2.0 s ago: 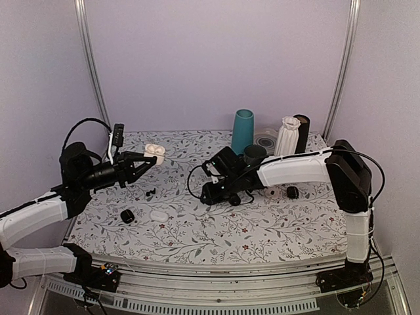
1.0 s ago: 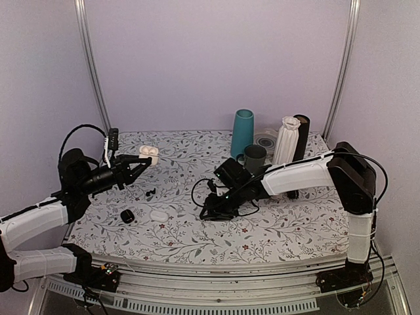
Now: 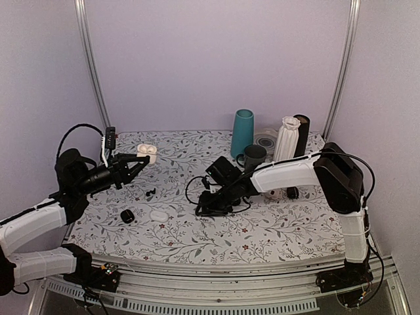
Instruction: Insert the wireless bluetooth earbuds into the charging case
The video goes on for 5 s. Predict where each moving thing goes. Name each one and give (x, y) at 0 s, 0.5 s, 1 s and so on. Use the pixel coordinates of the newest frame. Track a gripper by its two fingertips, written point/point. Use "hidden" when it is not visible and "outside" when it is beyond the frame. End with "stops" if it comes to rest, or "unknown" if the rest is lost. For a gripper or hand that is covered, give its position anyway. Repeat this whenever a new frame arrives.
robot's left gripper: (147, 157)/(148, 159) (147, 158)/(148, 159) (147, 157)/(148, 159) (147, 157)/(148, 158) (147, 157)/(148, 158) (147, 157)/(148, 158) (147, 157)/(148, 158) (147, 157)/(147, 158) (146, 156)/(147, 157) (146, 155)/(147, 156) (154, 163)/(155, 164)
robot's right gripper: (196, 214)/(206, 214) (194, 212)/(204, 212) (195, 213)/(205, 212) (195, 219)/(206, 217) (192, 217)/(202, 215) (193, 215)/(203, 213) (191, 216)/(200, 212) (194, 217)/(201, 213) (195, 216)/(199, 213) (198, 215)/(201, 213) (204, 203)/(207, 202)

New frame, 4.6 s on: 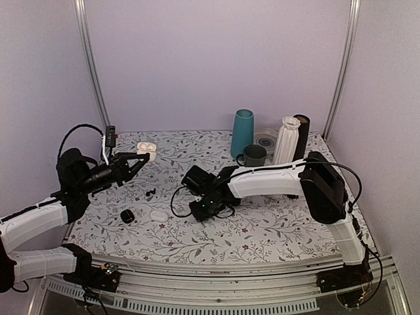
white earbud charging case: (146, 152) (155, 156) (164, 161) (178, 158) (182, 152) (182, 150) (182, 151) (182, 151) stops
robot's left gripper: (147, 155)/(148, 156) (156, 164)/(158, 165) (165, 167)/(167, 169) (180, 163)/(183, 165) (184, 157)/(187, 159) (185, 154)/(188, 157) (185, 155)/(189, 157) (183, 154)/(187, 157) (182, 154)/(185, 157) stops
robot's right gripper: (200, 215)/(203, 213) (203, 198)/(207, 197) (200, 155)/(204, 155) (190, 136)/(194, 136) (184, 137)/(188, 137) (181, 138)/(184, 138) (180, 140)/(183, 139) (177, 140)/(180, 140) (174, 141)/(178, 141) (173, 142)/(177, 142) (172, 144)/(176, 143)

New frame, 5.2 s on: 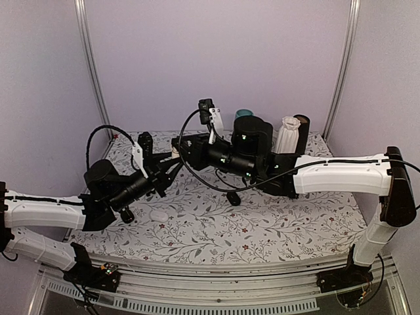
white earbud charging case: (178, 150) (177, 150) (177, 149) (177, 150) (176, 149) (171, 145) (166, 146) (164, 149) (164, 152) stops
white earbud: hidden hidden hidden hidden hidden (165, 143) (162, 144) (160, 147) (160, 150) stops
robot's left gripper: (181, 155)/(185, 158) (181, 154)/(184, 157) (178, 152)/(181, 155) (178, 153)/(182, 156) (178, 153)/(181, 156) (171, 148)/(173, 151) (166, 150)/(167, 153) (165, 155)/(166, 158) stops
robot's right gripper: (172, 143)/(176, 142) (173, 143)/(177, 143) (173, 145)/(177, 144) (173, 147)/(178, 145) (173, 148)/(181, 146) (195, 144)/(203, 143) (219, 155)/(228, 155) (210, 175)/(219, 174) (214, 178)/(223, 176) (214, 176)/(222, 174) (215, 178)/(218, 177)

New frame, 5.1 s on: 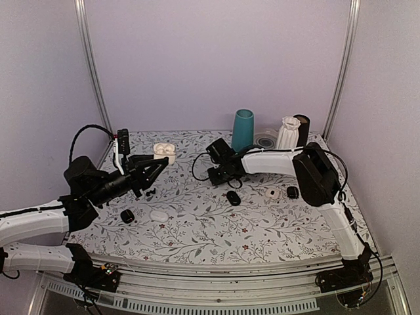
robot's right gripper: (215, 179)/(219, 178) (210, 207)/(212, 205) (216, 229)/(223, 221) (221, 225)/(232, 217) (225, 219)/(237, 215) (216, 214)/(227, 212) (213, 217)/(222, 215) (217, 219)/(225, 217) stops

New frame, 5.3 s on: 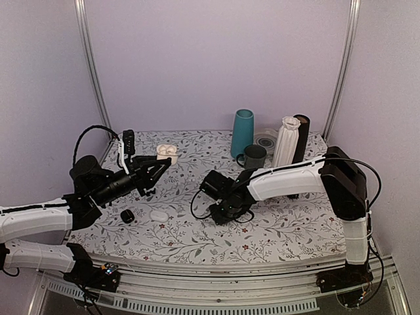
white earbud charging case: (167, 154) (167, 154) (167, 155) (170, 161) (179, 172) (192, 180) (198, 183) (198, 182) (197, 180) (196, 178) (194, 176)
white earbud: (163, 152) (163, 152) (163, 153) (166, 159) (176, 170) (190, 178) (196, 180) (196, 179) (195, 178) (193, 175) (191, 174)
robot's left gripper: (167, 158)/(169, 161) (167, 158)/(169, 161) (167, 158)/(169, 161) (167, 162)/(170, 164) (178, 177)/(180, 179) (192, 186)/(194, 188) (197, 188)/(198, 190) (198, 185)/(199, 186) (197, 183)/(198, 184) (196, 181)/(197, 183) (194, 179)/(195, 181)
robot's right gripper: (219, 219)/(225, 217) (219, 221)/(226, 218) (219, 221)/(223, 220) (222, 216)/(225, 214) (224, 193)/(227, 192) (222, 181)/(226, 179) (212, 175)/(216, 173) (207, 173)/(210, 171) (205, 174)/(208, 171) (203, 175)/(206, 172) (198, 175)/(203, 171)

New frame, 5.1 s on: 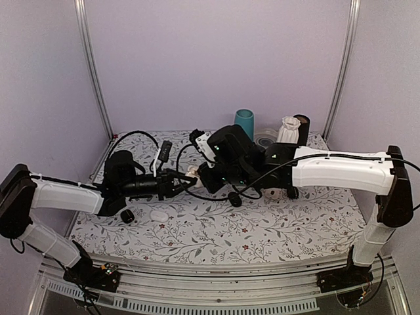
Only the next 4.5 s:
white earbud charging case: (194, 176) (190, 173) (187, 168) (185, 164) (182, 163) (181, 160) stops
white earbud: (191, 173) (187, 170) (184, 165) (182, 162) (179, 160) (177, 157) hidden hidden hidden hidden
white earbud: hidden hidden (191, 165) (189, 163) (186, 162) (186, 159) hidden hidden hidden hidden
robot's left gripper: (194, 179)/(194, 180) (190, 174)/(191, 176) (187, 172)/(188, 174) (185, 167)/(186, 169) (181, 165)/(181, 168) (181, 164)/(180, 168) (181, 163)/(180, 167) (182, 161)/(181, 165) (180, 160)/(180, 163) (184, 161)/(183, 164)
robot's right gripper: (197, 175)/(201, 171) (185, 181)/(191, 176) (185, 179)/(192, 175) (192, 172)/(199, 169) (212, 148)/(220, 147) (197, 153)/(201, 153) (190, 158)/(192, 156) (195, 157)/(198, 156) (204, 152)/(206, 148) (196, 159)/(197, 155)

